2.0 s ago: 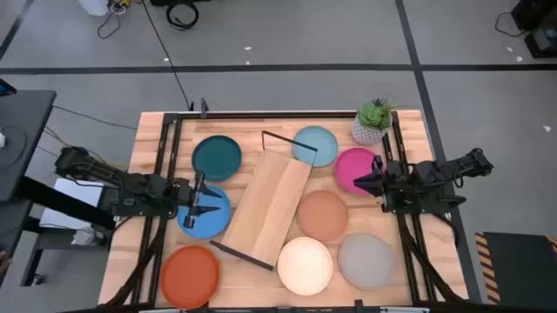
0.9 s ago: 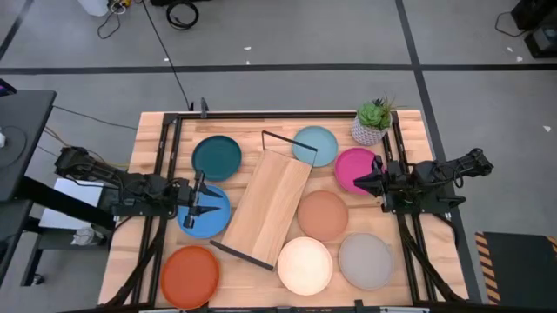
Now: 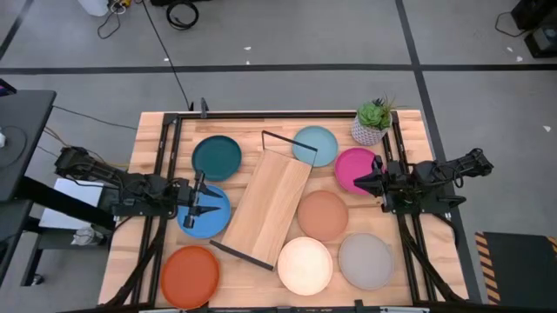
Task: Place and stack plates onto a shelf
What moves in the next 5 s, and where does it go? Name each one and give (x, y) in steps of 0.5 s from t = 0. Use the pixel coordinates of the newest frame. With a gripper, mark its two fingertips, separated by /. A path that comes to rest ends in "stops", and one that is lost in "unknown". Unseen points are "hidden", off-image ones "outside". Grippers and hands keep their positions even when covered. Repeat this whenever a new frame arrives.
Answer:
pink plate: (359, 171) (359, 171) (359, 171) (359, 171) (359, 171) (359, 171) (359, 171) (361, 170) (362, 166) (343, 190) (292, 185)
robot's left gripper: (223, 198)/(220, 208) (223, 198)/(220, 208) (223, 197)/(220, 208) (223, 185)/(222, 193) (219, 173)/(219, 183) (215, 169)/(215, 180) (214, 168)/(215, 179) (214, 169)/(215, 180) stops
robot's right gripper: (353, 183)/(353, 181) (353, 183)/(353, 181) (356, 178)/(355, 176) (365, 167)/(365, 164) (347, 173)/(347, 170) (340, 183)/(341, 180) (337, 190)/(340, 183) (342, 187)/(346, 181) (350, 185)/(351, 184) (338, 211)/(338, 210) (301, 207)/(301, 205)

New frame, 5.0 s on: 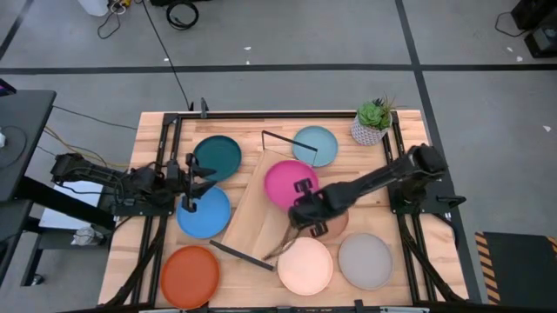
pink plate: (292, 185) (286, 168) stops
light brown plate: (323, 216) (323, 216) (323, 216) (323, 216) (323, 216) (323, 215) (324, 215) (326, 216) (330, 212) (332, 205) (329, 207)
robot's right gripper: (301, 207)/(301, 205) (295, 193)/(294, 192) (293, 196)/(292, 192) (306, 194)/(305, 187) (327, 196)/(327, 189) (331, 194)/(331, 188) (328, 192)/(328, 192) (329, 190)/(329, 190) (329, 189)/(329, 189) (340, 182)/(340, 182) (321, 187)/(321, 187)

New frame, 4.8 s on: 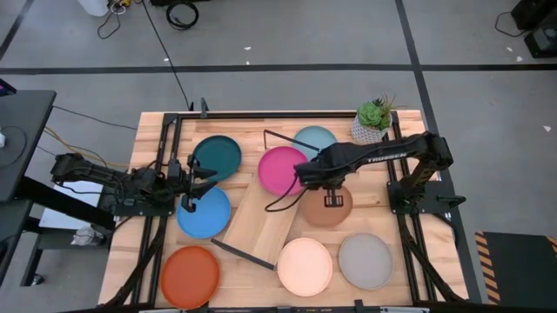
light brown plate: (326, 203) (333, 214) (335, 213) (336, 213) (333, 215) (325, 217) (303, 220) (281, 223) (271, 223) (269, 221) (267, 219)
robot's right gripper: (329, 183)/(329, 183) (321, 191)/(321, 189) (334, 195)/(334, 187) (338, 192)/(338, 186) (339, 188)/(339, 188) (320, 192)/(320, 191) (293, 193)/(293, 192) (272, 195)/(272, 194) (259, 200)/(259, 199) (261, 198)/(259, 193) (294, 210)/(292, 205)

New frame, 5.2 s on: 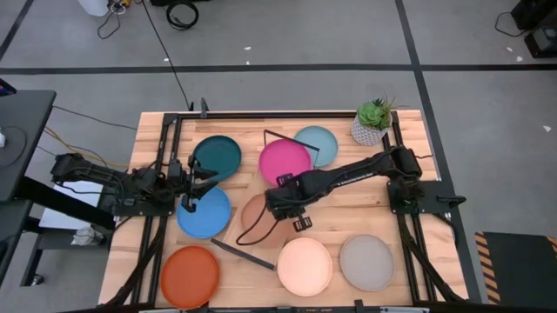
pale blue plate: (315, 146) (315, 146) (315, 146) (315, 146) (315, 146) (315, 146) (316, 145) (330, 136) (323, 130) (293, 160) (272, 196)
robot's right gripper: (289, 209)/(287, 204) (298, 205)/(296, 200) (289, 210)/(288, 205) (301, 204)/(300, 199) (327, 182)/(327, 177) (329, 167)/(329, 157) (328, 163)/(328, 156) (331, 159)/(331, 158) (324, 146)/(324, 145) (303, 193)/(303, 192) (288, 228)/(287, 227)

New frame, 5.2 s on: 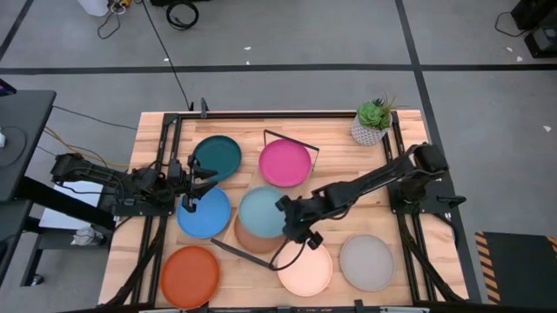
pale blue plate: (264, 211) (261, 220) (260, 227) stops
cream plate: (305, 266) (305, 266) (305, 266) (305, 266) (305, 266) (305, 266) (312, 258) (320, 250) (301, 240) (282, 230) (268, 225)
robot's right gripper: (285, 234)/(284, 233) (284, 238)/(281, 235) (283, 206)/(281, 202) (299, 228)/(297, 222) (309, 243)/(306, 233) (311, 245)/(308, 237) (311, 231)/(311, 230) (310, 224)/(310, 224) (304, 217)/(304, 216) (280, 201)/(280, 200) (260, 195)/(260, 194)

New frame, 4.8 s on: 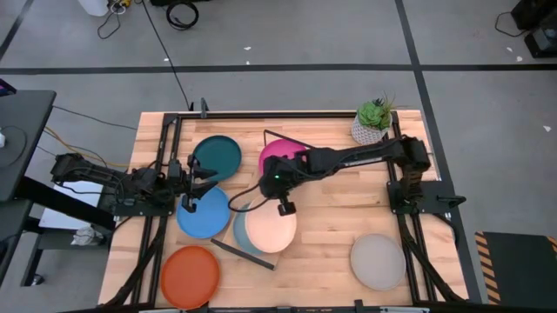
cream plate: (271, 224) (263, 225) (259, 226) stops
robot's left gripper: (218, 172)/(218, 182) (218, 172)/(218, 182) (218, 173)/(218, 182) (219, 173)/(218, 182) (219, 173)/(218, 182) (219, 172)/(218, 182) (221, 175)/(221, 184) (217, 167)/(217, 175) (224, 151)/(229, 157) (230, 161)/(235, 166) (233, 164)/(240, 171)
robot's right gripper: (265, 196)/(265, 195) (256, 199)/(255, 196) (283, 198)/(281, 194) (292, 212)/(290, 208) (290, 219)/(289, 215) (284, 224)/(282, 220) (292, 211)/(291, 207) (301, 203)/(299, 198) (303, 193)/(302, 189) (307, 196)/(306, 192) (309, 199)/(308, 195)

